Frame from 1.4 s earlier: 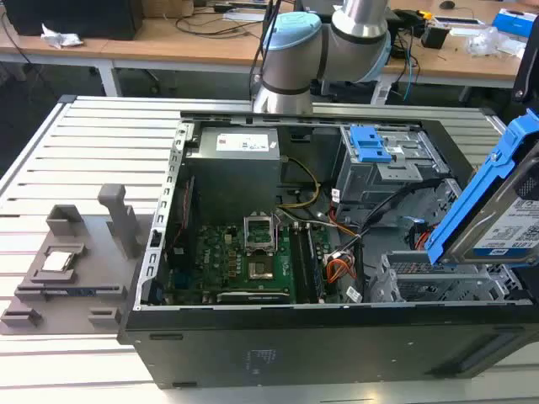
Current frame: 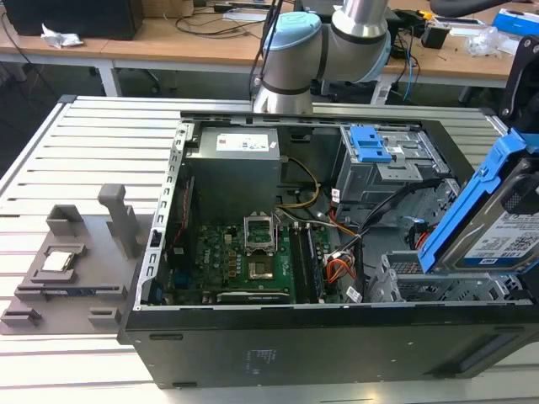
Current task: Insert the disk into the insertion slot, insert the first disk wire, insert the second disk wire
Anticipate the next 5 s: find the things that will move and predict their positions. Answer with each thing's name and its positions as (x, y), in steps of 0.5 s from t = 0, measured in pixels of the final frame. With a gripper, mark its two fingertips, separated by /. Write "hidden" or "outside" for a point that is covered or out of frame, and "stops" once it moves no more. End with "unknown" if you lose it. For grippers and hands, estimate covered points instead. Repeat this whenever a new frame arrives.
hard disk in blue caddy: (517, 211) (514, 213) (510, 214) (506, 216) (503, 218) (498, 215) (492, 209) (487, 207) (484, 207) (480, 213) (477, 210)
gripper: (501, 178)/(519, 202) (496, 180)/(514, 204) (494, 182)/(511, 205) (489, 185)/(506, 209) (485, 188)/(502, 211) (481, 186)/(498, 209) (475, 180)/(490, 202) (471, 178)/(486, 199) (467, 181)/(482, 202) (463, 186)/(477, 208) (460, 183)/(473, 204)

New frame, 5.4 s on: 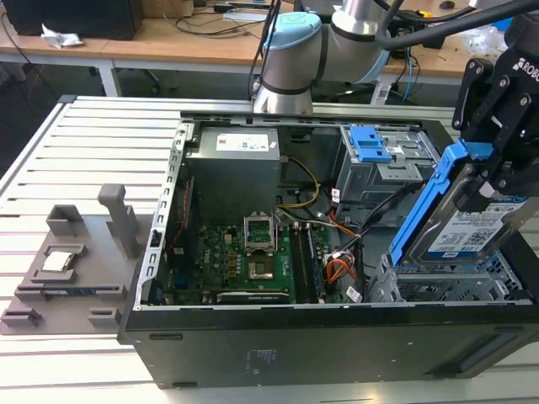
hard disk in blue caddy: (474, 207) (476, 209) (472, 214) (469, 218) (465, 223) (461, 227) (457, 232) (454, 236) (449, 241) (444, 248) (437, 258)
gripper: (458, 181)/(471, 202) (459, 183)/(472, 203) (456, 188)/(469, 209) (453, 192)/(466, 213) (451, 197)/(463, 217) (448, 202)/(459, 222) (444, 207)/(456, 227) (441, 212)/(452, 233) (437, 218)/(448, 238) (435, 223)/(445, 243) (434, 224)/(444, 244)

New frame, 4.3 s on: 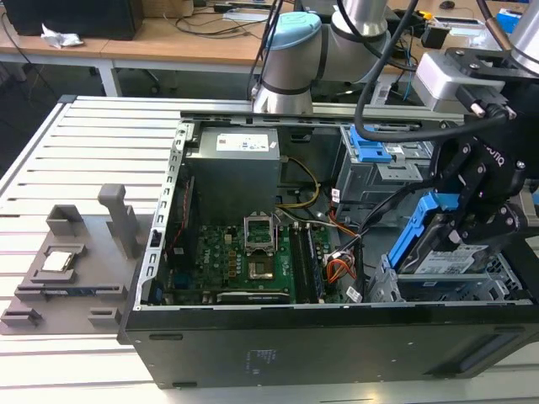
hard disk in blue caddy: (446, 244) (440, 254) (433, 264) (427, 274) (422, 282) stops
gripper: (436, 221)/(446, 241) (434, 224)/(444, 244) (434, 224)/(445, 245) (433, 221)/(446, 247) (436, 229)/(442, 240) (438, 234)/(439, 235) (442, 234)/(442, 234) (452, 235)/(452, 236) (465, 236)/(465, 236) stops

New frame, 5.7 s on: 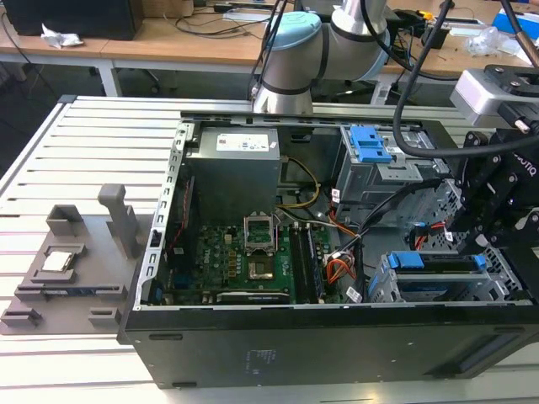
gripper: (462, 229)/(470, 243) (464, 223)/(475, 241) (468, 217)/(480, 235) (470, 214)/(481, 232) (470, 214)/(483, 231) (470, 214)/(485, 232) (470, 213)/(485, 231) (471, 211)/(486, 228) (468, 206)/(483, 222) (470, 207)/(485, 223) (472, 212)/(487, 227)

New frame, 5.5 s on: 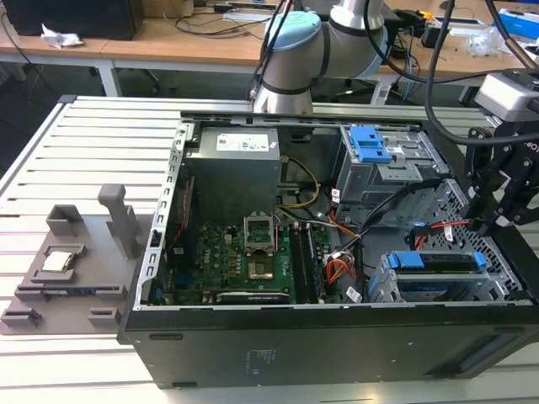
red disk wire with black connector: (441, 226) (442, 226) (442, 226) (443, 225) (444, 223) (445, 222) (446, 221) (446, 221) (440, 222) (430, 224) (420, 225)
gripper: (474, 213)/(490, 228) (476, 215)/(488, 226) (480, 218)/(484, 223) (480, 218)/(484, 223) (484, 212)/(489, 217) (486, 210)/(490, 215) (486, 210)/(491, 214) (486, 210)/(491, 214) (472, 211)/(477, 215) (457, 211)/(461, 216) (447, 215)/(451, 219)

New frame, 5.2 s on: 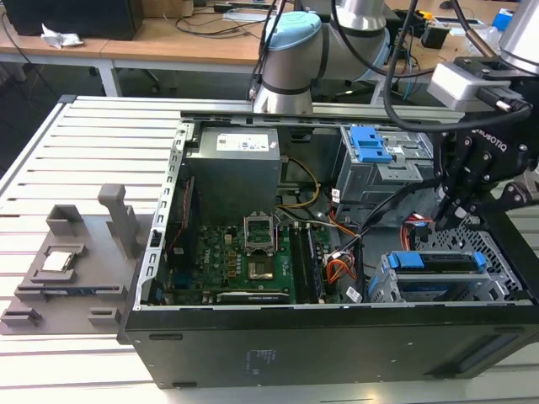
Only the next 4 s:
red disk wire with black connector: (416, 226) (416, 228) (416, 228) (418, 227) (420, 226) (423, 231) (425, 235) (428, 237) (431, 240)
gripper: (446, 216)/(450, 221) (447, 221)/(451, 225) (446, 221)/(450, 225) (445, 220)/(448, 224) (451, 220)/(454, 224) (452, 226)/(455, 231) (455, 235)/(459, 240) (459, 243)/(462, 248) (460, 244)/(463, 249)

